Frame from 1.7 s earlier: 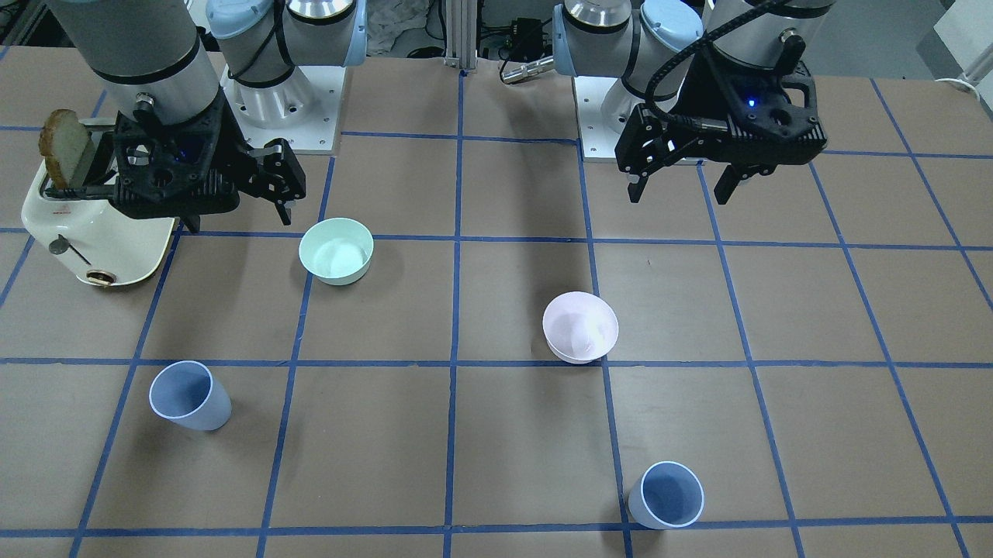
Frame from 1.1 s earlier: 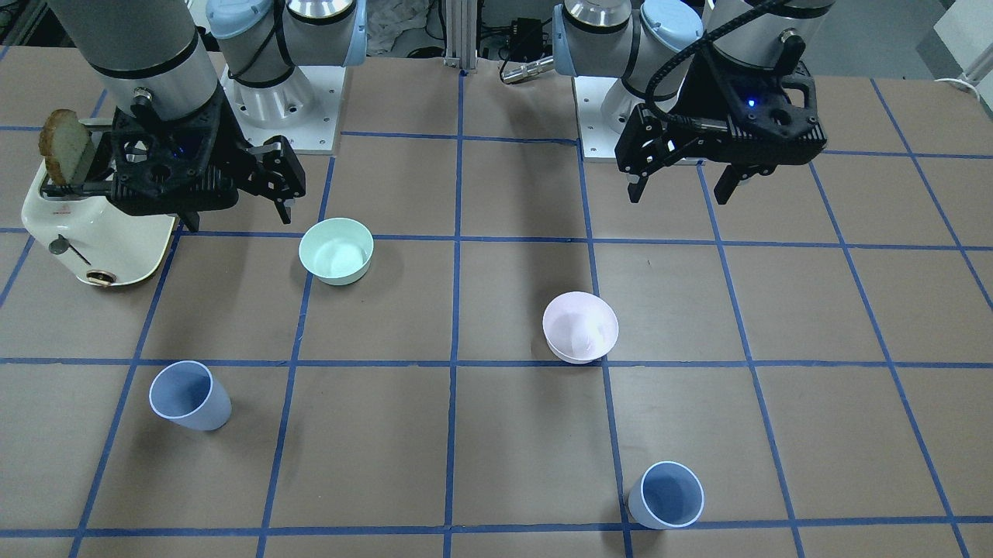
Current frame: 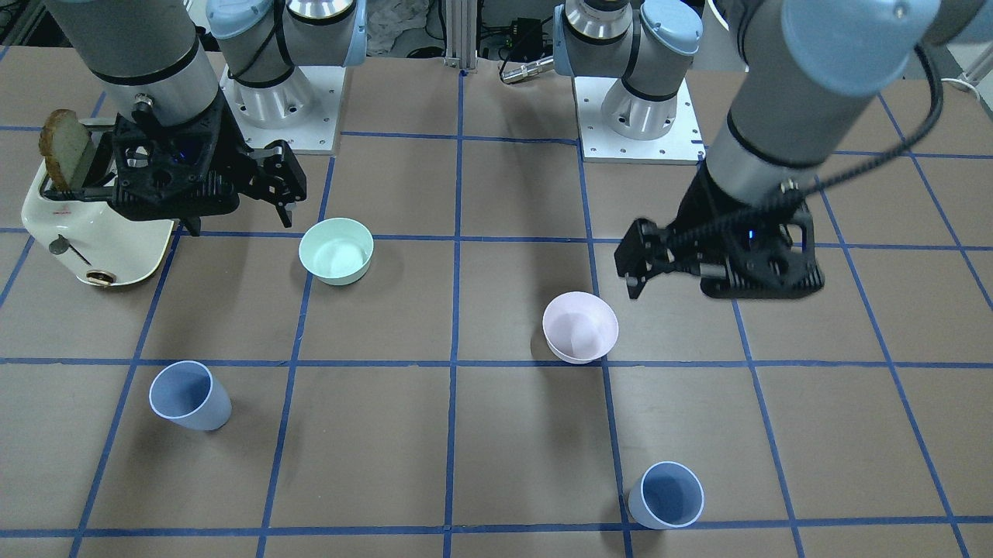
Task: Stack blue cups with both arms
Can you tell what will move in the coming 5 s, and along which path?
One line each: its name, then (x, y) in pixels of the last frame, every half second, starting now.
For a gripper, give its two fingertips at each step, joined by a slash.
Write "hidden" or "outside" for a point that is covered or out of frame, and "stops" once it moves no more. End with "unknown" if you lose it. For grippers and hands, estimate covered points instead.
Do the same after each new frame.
blue cup: (666, 496) (666, 496) (666, 496) (631, 477) (550, 432) (469, 388) (457, 366) (455, 347) stops
blue cup: (189, 395) (189, 395) (189, 395) (189, 395) (189, 395) (189, 395) (189, 395) (189, 395) (189, 395) (189, 395) (211, 386)
robot's left gripper: (713, 381)/(634, 382) (692, 499)/(619, 500) (668, 500)/(610, 501) (636, 497)/(630, 497) (553, 463)/(549, 463) (438, 392)/(434, 392) (434, 344)/(430, 344) (457, 341)/(420, 339) (522, 327)/(450, 322) (617, 275)/(532, 267) (650, 249)/(566, 245)
robot's right gripper: (285, 222)/(201, 229) (285, 223)/(201, 231) (277, 227)/(194, 234) (264, 231)/(181, 237) (234, 270)/(151, 274) (187, 340)/(108, 343) (192, 398)/(118, 403) (191, 404)/(121, 407) (194, 398)/(125, 401) (194, 399)/(129, 401) (183, 399)/(159, 400)

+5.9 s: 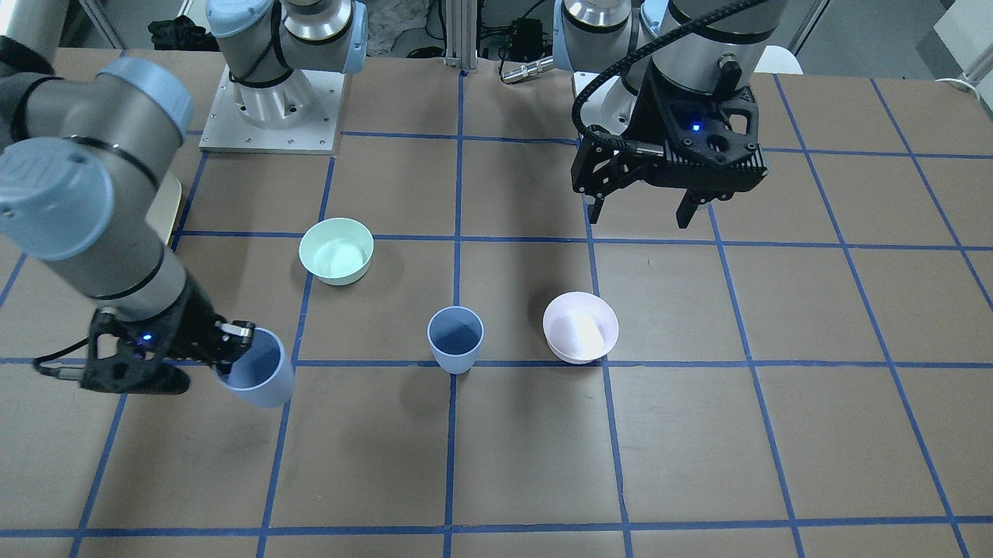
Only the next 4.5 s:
blue cup: (256, 367) (373, 330) (437, 312) (456, 308) (456, 318) stops
robot's right gripper: (229, 367)/(225, 367) (375, 317)/(371, 316) (426, 291)/(423, 291) (430, 298)/(426, 298) (431, 310)/(428, 310) (436, 317)/(425, 316) (437, 308)/(378, 305) (375, 279)/(300, 280) (328, 248)/(247, 250) (306, 246)/(226, 246)

